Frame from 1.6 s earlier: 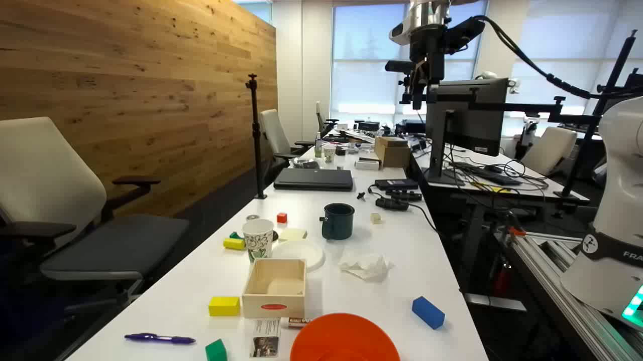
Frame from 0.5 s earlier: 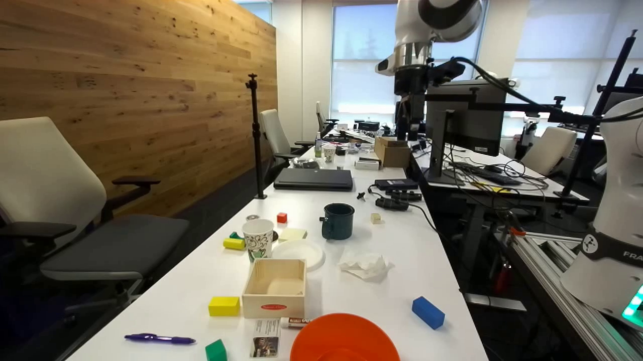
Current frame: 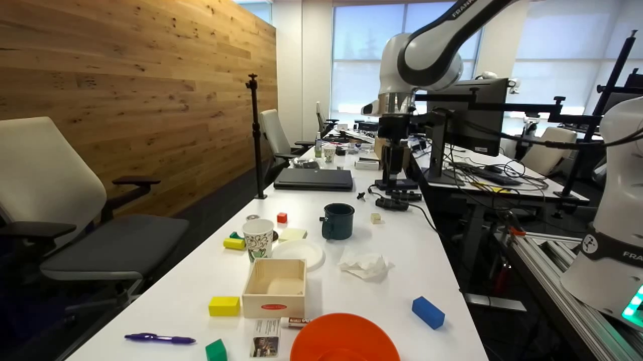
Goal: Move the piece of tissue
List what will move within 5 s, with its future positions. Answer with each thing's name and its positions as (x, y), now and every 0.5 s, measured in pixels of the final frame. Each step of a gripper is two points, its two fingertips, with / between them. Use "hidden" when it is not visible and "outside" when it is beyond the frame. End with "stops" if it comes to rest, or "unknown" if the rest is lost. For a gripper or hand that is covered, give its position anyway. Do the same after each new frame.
gripper: (386, 183)/(391, 188) (379, 202)/(380, 204) (379, 211)/(379, 211) (379, 223)/(379, 223) (378, 237)/(378, 237) (372, 248)/(372, 248) (369, 256)/(369, 257) (363, 259)/(363, 259) (364, 261)/(364, 264) (366, 256)/(365, 267) (375, 252)/(375, 268)

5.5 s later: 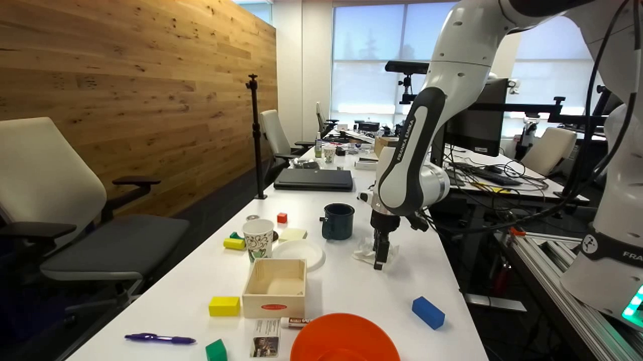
gripper: (376, 251)/(377, 268) (379, 253)/(380, 261) (373, 234)/(373, 234) (364, 228)/(364, 228) (365, 236)/(365, 236) (368, 244)/(368, 244) (371, 247)/(370, 247) (369, 253)/(369, 254) (370, 255)/(370, 259) (371, 250)/(371, 262) (372, 248)/(372, 263)

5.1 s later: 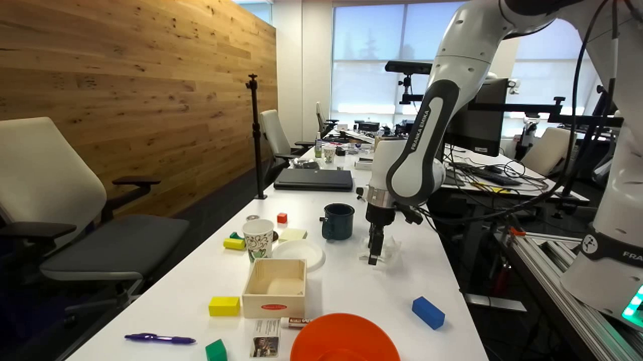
gripper: (371, 248)/(372, 263) (365, 230)/(363, 243) (361, 218)/(358, 227) (366, 227)/(365, 229) (371, 237)/(371, 238) (377, 248)/(377, 248) (378, 254)/(378, 254) (380, 251)/(379, 254) (381, 248)/(380, 260) (383, 247)/(381, 262) (379, 233)/(377, 248)

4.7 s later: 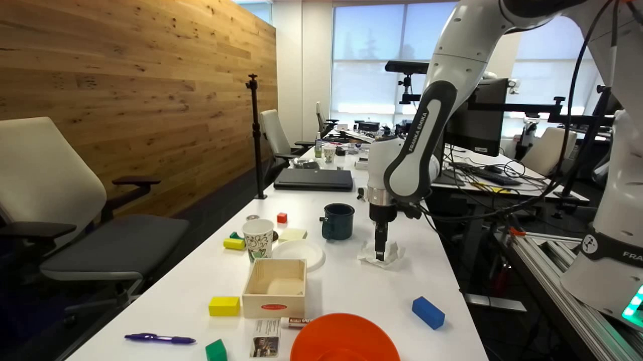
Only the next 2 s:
gripper: (381, 244)/(380, 259) (380, 220)/(377, 233) (389, 196)/(387, 208) (386, 175)/(386, 186) (383, 166)/(384, 177)

